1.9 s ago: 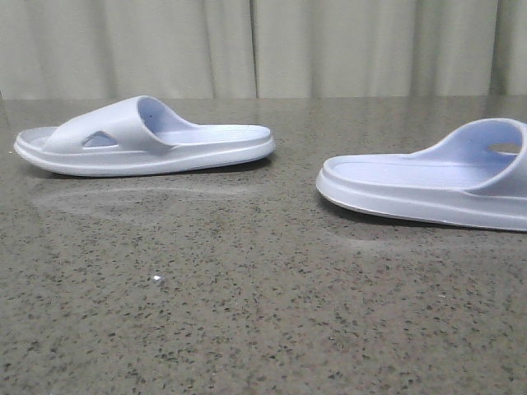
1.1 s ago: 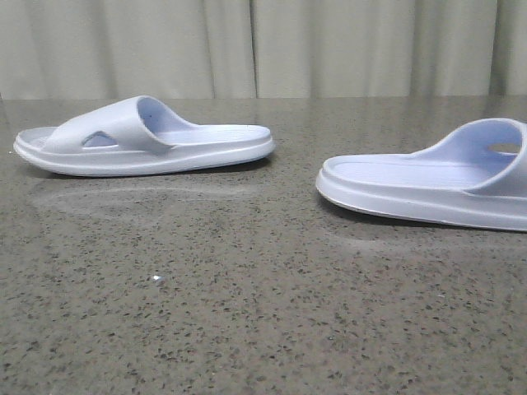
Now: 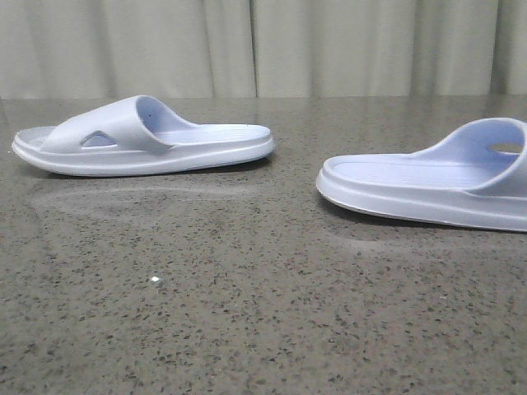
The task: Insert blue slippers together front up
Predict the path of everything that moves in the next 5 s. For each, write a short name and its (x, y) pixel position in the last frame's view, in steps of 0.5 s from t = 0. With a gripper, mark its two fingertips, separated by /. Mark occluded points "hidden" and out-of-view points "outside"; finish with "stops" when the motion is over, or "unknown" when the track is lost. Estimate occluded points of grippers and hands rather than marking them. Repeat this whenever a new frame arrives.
light blue slipper: (144, 142) (144, 142) (144, 142) (144, 142) (144, 142) (144, 142) (144, 142) (144, 142) (144, 139) (143, 134) (119, 129)
light blue slipper: (479, 180) (479, 180) (479, 180) (479, 180) (479, 180) (465, 178) (460, 177) (459, 177) (459, 170) (458, 157) (441, 98)
robot's left gripper: outside outside outside outside outside outside outside/(11, 86) (16, 135)/(33, 116) (60, 162)/(75, 144) (69, 142)/(71, 139) (28, 88)/(30, 85)

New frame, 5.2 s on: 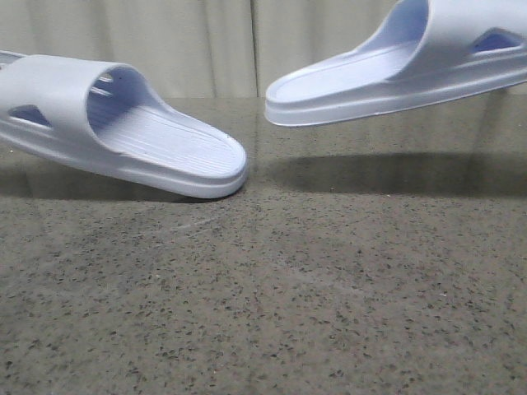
light blue slipper: (104, 128) (133, 96) (175, 67) (174, 85) (179, 80) (159, 121) (173, 144) (175, 149) stops
light blue slipper: (430, 62) (375, 35) (336, 51) (275, 78) (282, 66) (263, 115) (263, 112) stops
robot's left gripper: outside (30, 79)/(31, 75) (82, 51)/(83, 47) (100, 42)/(101, 38) (90, 42)/(91, 38) (77, 96)/(78, 93) (78, 132)/(87, 122) (59, 108)/(78, 80) outside outside outside
robot's right gripper: outside outside (466, 53)/(469, 59) (362, 95)/(364, 99) (365, 54)/(375, 86) outside/(508, 21) outside outside outside outside outside

